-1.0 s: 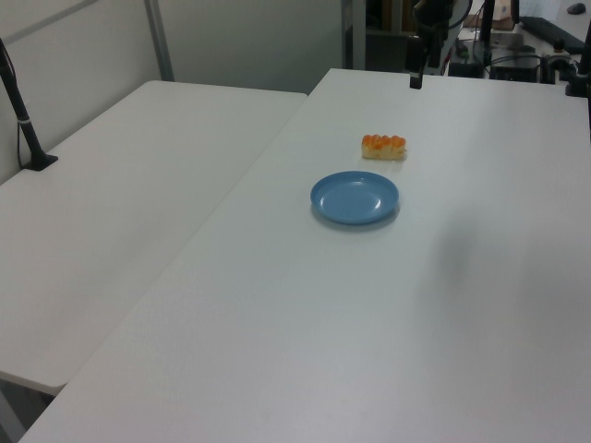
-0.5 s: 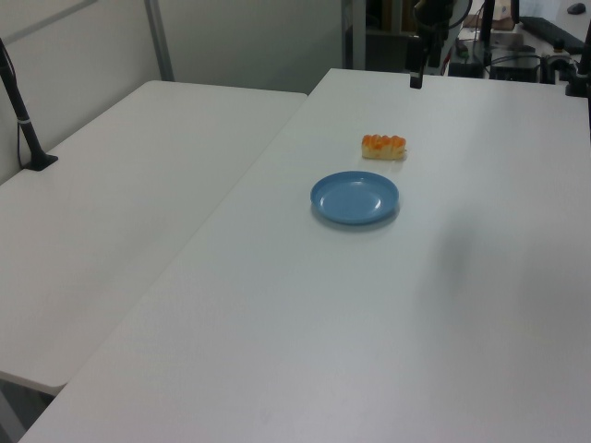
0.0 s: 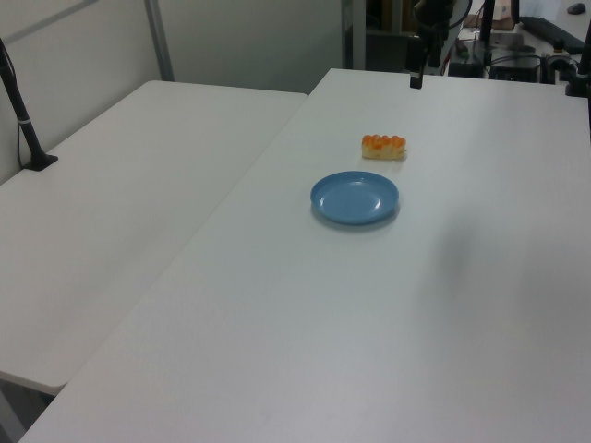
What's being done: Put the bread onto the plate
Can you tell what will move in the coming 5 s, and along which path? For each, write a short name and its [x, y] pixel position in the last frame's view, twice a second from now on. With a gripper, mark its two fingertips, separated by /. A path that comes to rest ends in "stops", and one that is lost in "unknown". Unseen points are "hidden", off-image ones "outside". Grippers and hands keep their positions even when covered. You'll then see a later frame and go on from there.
orange-topped bread: [383, 148] [383, 148] [383, 148] [383, 148] [383, 148] [380, 142] [357, 148] [350, 180] [351, 195] stops
gripper: [433, 68]/[416, 87] [429, 67]/[417, 86] [410, 87]/[396, 106] [395, 121]/[381, 139] [389, 142]/[376, 159] [380, 145]/[375, 152] [355, 153]/[351, 160] [349, 185]/[344, 195] [354, 176]/[341, 198] [370, 127]/[355, 149] [420, 67]/[405, 89]

